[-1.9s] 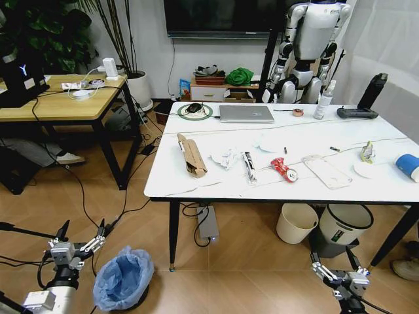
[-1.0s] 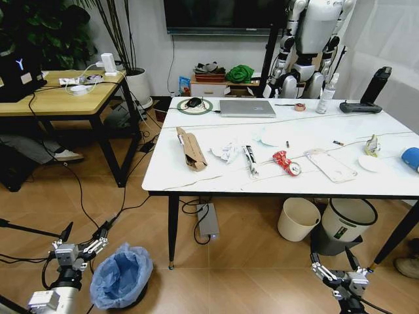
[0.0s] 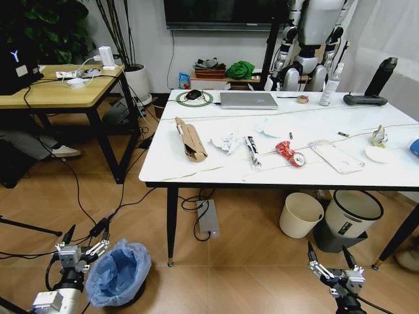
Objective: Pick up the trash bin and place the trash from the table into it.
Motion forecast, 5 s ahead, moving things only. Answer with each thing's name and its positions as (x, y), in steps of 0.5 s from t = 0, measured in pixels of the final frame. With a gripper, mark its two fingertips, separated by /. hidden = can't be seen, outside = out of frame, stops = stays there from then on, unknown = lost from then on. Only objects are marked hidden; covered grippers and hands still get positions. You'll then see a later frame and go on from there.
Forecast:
trash bin with blue liner: (118, 273) (117, 272) (116, 270) (115, 269) (114, 267) (112, 265) (111, 264) stops
black and white wrapper: (253, 152) (255, 148) (256, 143) (257, 138) (258, 132) (259, 127) (260, 122) (261, 119) stops
brown cardboard piece: (191, 141) (191, 135) (191, 131) (191, 126) (191, 120) (190, 115) (190, 110) (190, 106) stops
crumpled white paper: (227, 143) (227, 137) (227, 133) (228, 128) (228, 122) (229, 117) (230, 112) (230, 109) stops
crushed red can: (291, 154) (293, 150) (295, 145) (297, 139) (298, 134) (301, 128) (303, 123) (304, 119) stops
robot's left gripper: (75, 227)/(106, 225) (75, 227)/(106, 226) (75, 228)/(106, 226) (75, 228)/(105, 226) (75, 229)/(106, 227) (77, 228)/(107, 227) (78, 230)/(108, 228) (69, 231)/(99, 227) (58, 266)/(85, 256) (65, 278)/(88, 268) (75, 273)/(84, 269)
robot's right gripper: (341, 248)/(312, 245) (341, 248)/(311, 245) (340, 248)/(311, 245) (340, 248)/(311, 245) (341, 248)/(312, 245) (340, 247)/(311, 245) (339, 247)/(310, 245) (335, 247)/(307, 244) (316, 249)/(290, 248) stops

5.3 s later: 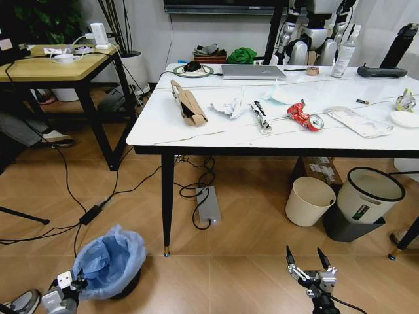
trash bin with blue liner: (109, 263) (117, 264) (146, 271) (164, 273) (170, 272) (172, 269) (174, 266) (177, 266) (180, 267) (182, 267) (184, 266)
black and white wrapper: (262, 117) (262, 117) (261, 119) (260, 124) (259, 130) (257, 136) (256, 141) (255, 146) (254, 151) (253, 155) (251, 159)
brown cardboard piece: (189, 104) (189, 104) (190, 106) (190, 112) (190, 118) (190, 123) (191, 129) (191, 133) (191, 138) (191, 143) (192, 147)
crumpled white paper: (230, 107) (230, 107) (230, 109) (229, 114) (229, 120) (228, 126) (227, 132) (227, 136) (227, 141) (226, 145) (225, 149)
crushed red can: (305, 117) (305, 117) (304, 119) (302, 125) (300, 131) (298, 137) (295, 143) (293, 147) (291, 152) (290, 156) (288, 161)
robot's left gripper: (79, 272)/(81, 271) (87, 264)/(87, 264) (115, 270)/(116, 269) (131, 264)/(131, 264) (131, 260)/(131, 260) (138, 263)/(138, 263) (138, 257)/(138, 257) (141, 257)/(141, 257) (145, 255)/(145, 255) stops
robot's right gripper: (316, 250)/(290, 249) (317, 249)/(291, 249) (317, 249)/(291, 248) (319, 250)/(292, 250) (323, 248)/(296, 248) (324, 247)/(296, 246) (332, 251)/(303, 249) (341, 252)/(311, 250) (340, 255)/(310, 253) (340, 252)/(310, 251) (340, 249)/(310, 248)

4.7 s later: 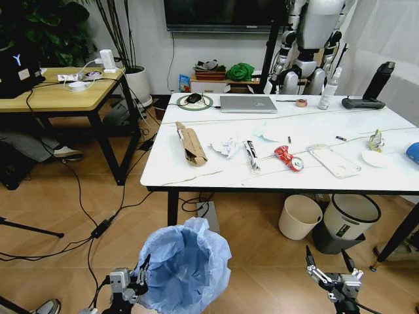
trash bin with blue liner: (183, 266) (184, 266) (184, 266) (184, 267) (184, 267) (183, 266) (183, 266) (175, 268) (167, 269) (164, 267) (160, 265)
black and white wrapper: (252, 156) (251, 161) (250, 164) (250, 168) (249, 172) (248, 175) (247, 179) (247, 181) stops
brown cardboard piece: (191, 145) (192, 149) (192, 153) (192, 157) (193, 161) (193, 164) (193, 168) stops
crumpled white paper: (226, 147) (225, 151) (225, 155) (225, 159) (224, 163) (224, 167) (224, 170) stops
crushed red can: (289, 158) (287, 163) (285, 167) (284, 171) (282, 174) (281, 178) (280, 181) (279, 183) stops
robot's left gripper: (147, 256)/(147, 256) (148, 255)/(148, 255) (147, 255)/(148, 255) (148, 256)/(148, 256) (148, 256)/(148, 256) (148, 257)/(148, 257) (146, 257)/(146, 257) (145, 256)/(145, 256) (131, 262)/(131, 261) (121, 257)/(121, 257) (121, 259)/(121, 259)
robot's right gripper: (340, 251)/(310, 250) (340, 249)/(310, 247) (339, 248)/(308, 247) (338, 248)/(307, 247) (337, 247)/(307, 247) (337, 248)/(307, 247) (337, 247)/(307, 247) (337, 248)/(307, 247) (313, 234)/(287, 234) (285, 191)/(262, 191) (264, 186)/(244, 186)

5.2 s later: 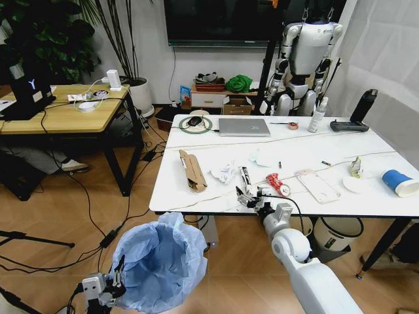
trash bin with blue liner: (159, 264) (161, 263) (163, 262) (165, 263) (168, 264) (162, 256) stops
black and white wrapper: (246, 183) (246, 182) (246, 181) (190, 184) (134, 188) (116, 224) (131, 224) (143, 234) (168, 277) stops
robot's left gripper: (121, 258)/(121, 258) (122, 256)/(122, 256) (126, 257)/(126, 257) (135, 264)/(135, 264) (131, 258)/(131, 257) (125, 251)/(125, 251) stops
robot's right gripper: (258, 187)/(239, 187) (253, 191)/(244, 191) (253, 194)/(252, 194) (253, 172)/(253, 172) (164, 209)/(164, 209) (145, 244)/(145, 244) (158, 235)/(158, 235) (165, 237)/(162, 242) (185, 179)/(170, 188) (188, 169)/(167, 179) (198, 174)/(178, 183)

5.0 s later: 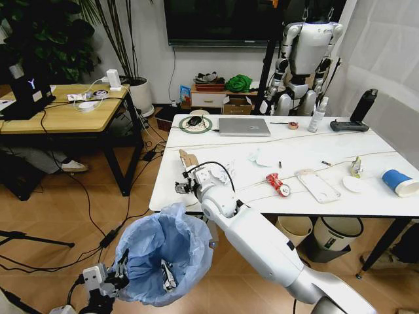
brown cardboard piece: (193, 171) (193, 171) (188, 168) (179, 189) (169, 216) (160, 244) (159, 249) (160, 250) stops
crumpled white paper: (223, 173) (223, 173) (223, 173) (223, 173) (223, 173) (223, 173) (223, 173) (223, 173) (222, 173) (219, 171) (200, 183)
robot's right gripper: (198, 174)/(178, 183) (194, 174)/(184, 179) (194, 178)/(194, 178) (158, 157)/(158, 157) (163, 232)/(163, 233) (177, 229)/(170, 239) (229, 167)/(209, 175) (240, 170)/(220, 170) (236, 172)/(225, 172) (231, 172)/(230, 172) (217, 153)/(217, 153)

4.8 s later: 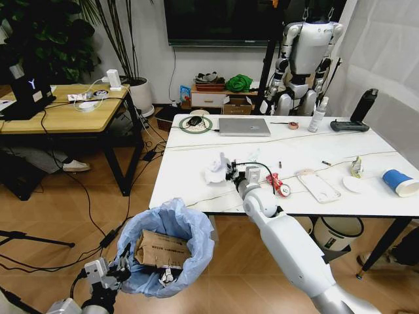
crumpled white paper: (217, 170) (175, 202) (150, 242) (162, 248) (169, 251) (168, 249) (168, 249) (169, 249) (170, 250) (170, 252) (176, 252)
crushed red can: (278, 185) (278, 185) (278, 185) (278, 185) (278, 185) (278, 185) (278, 185) (274, 179) (246, 166) (188, 207) (176, 235)
robot's right gripper: (229, 167)/(229, 167) (187, 156)/(187, 156) (166, 227)/(165, 228) (199, 186)/(186, 196) (286, 170)/(265, 175) (296, 187)/(277, 188) (289, 188)/(276, 189) (286, 189)/(277, 190) (254, 162)/(246, 165) (177, 217)/(169, 228) (192, 200)/(175, 220)

